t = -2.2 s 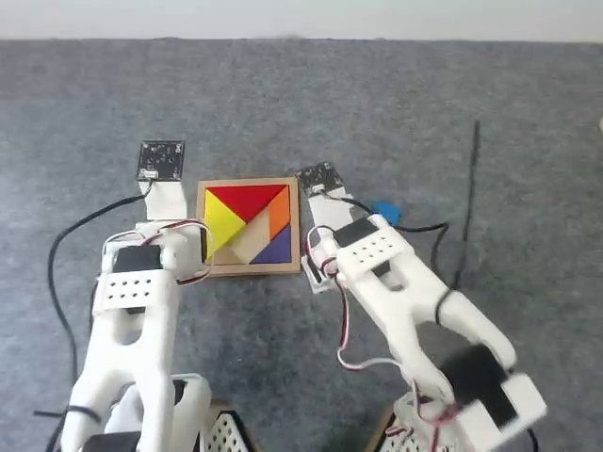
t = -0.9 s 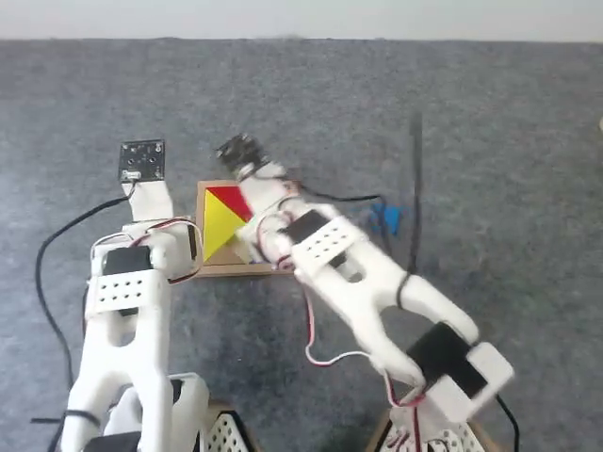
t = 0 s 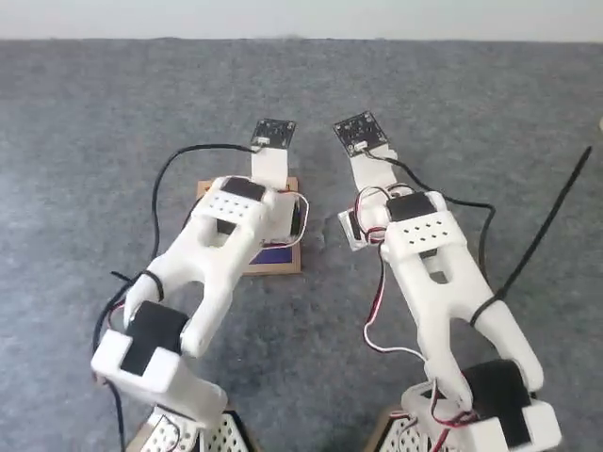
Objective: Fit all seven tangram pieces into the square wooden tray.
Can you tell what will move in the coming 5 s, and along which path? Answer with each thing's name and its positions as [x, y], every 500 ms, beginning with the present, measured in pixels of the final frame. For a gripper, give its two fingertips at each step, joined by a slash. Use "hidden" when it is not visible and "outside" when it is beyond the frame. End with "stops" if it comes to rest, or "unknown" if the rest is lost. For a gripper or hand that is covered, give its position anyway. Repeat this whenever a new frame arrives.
left gripper: [258, 218]/[268, 219] [245, 233]/[254, 235] [248, 227]/[258, 229] [251, 221]/[261, 223] [236, 215]/[246, 217] [209, 209]/[218, 211] [196, 207]/[206, 208] [195, 207]/[204, 208] [195, 208]/[204, 209] [195, 208]/[204, 209] [178, 213]/[187, 213]
right gripper: [368, 215]/[396, 204] [368, 215]/[396, 204] [370, 214]/[397, 204] [372, 213]/[399, 203] [374, 216]/[401, 204] [378, 221]/[403, 206] [379, 225]/[402, 207] [378, 225]/[399, 207] [379, 224]/[398, 207] [380, 223]/[396, 207] [341, 226]/[355, 210]

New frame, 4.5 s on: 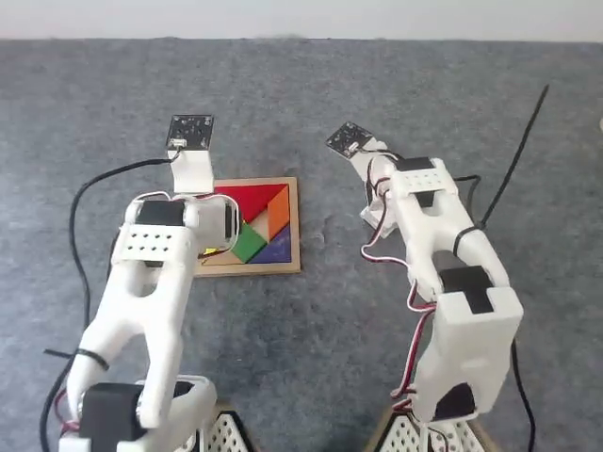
small blue triangle tangram piece: hidden hidden hidden hidden hidden [285, 234] hidden hidden [269, 229] [268, 228] hidden
left gripper: [195, 208]/[204, 209] [178, 213]/[187, 213] [160, 218]/[169, 216] [153, 221]/[163, 219] [191, 217]/[201, 219] [223, 215]/[235, 219] [237, 214]/[252, 221] [251, 213]/[268, 224] [254, 215]/[278, 221] [253, 218]/[274, 218] [253, 214]/[276, 225]
right gripper: [380, 223]/[396, 207] [341, 226]/[355, 210] [303, 229]/[314, 213] [286, 227]/[297, 211] [354, 203]/[371, 192] [409, 185]/[431, 179] [411, 193]/[434, 187] [414, 201]/[437, 195] [416, 204]/[438, 199] stops

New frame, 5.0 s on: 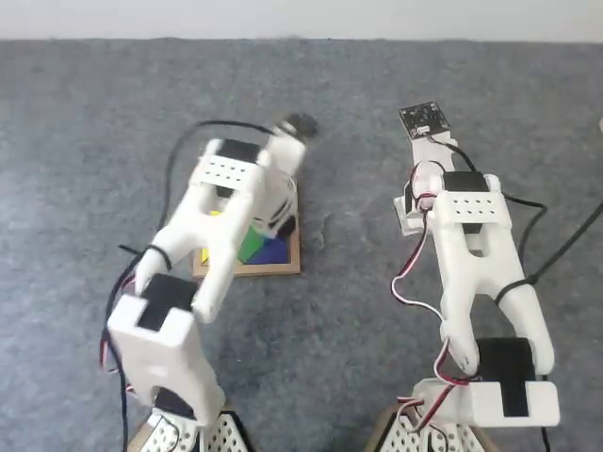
left gripper: [253, 214]/[276, 225] [253, 217]/[272, 227] [253, 219]/[269, 228] [260, 209]/[273, 216] [267, 209]/[278, 214] [260, 209]/[270, 213] [253, 210]/[263, 213] [211, 206]/[221, 208] [181, 230]/[191, 231] [173, 260]/[183, 261] [173, 285]/[183, 286]
right gripper: [416, 208]/[438, 202] [413, 210]/[436, 205] [412, 212]/[434, 206] [412, 212]/[434, 206] [412, 212]/[434, 206] [412, 212]/[434, 206] [412, 212]/[434, 206] [418, 217]/[437, 212] [417, 268]/[430, 263] [417, 311]/[427, 306] [422, 319]/[432, 315]

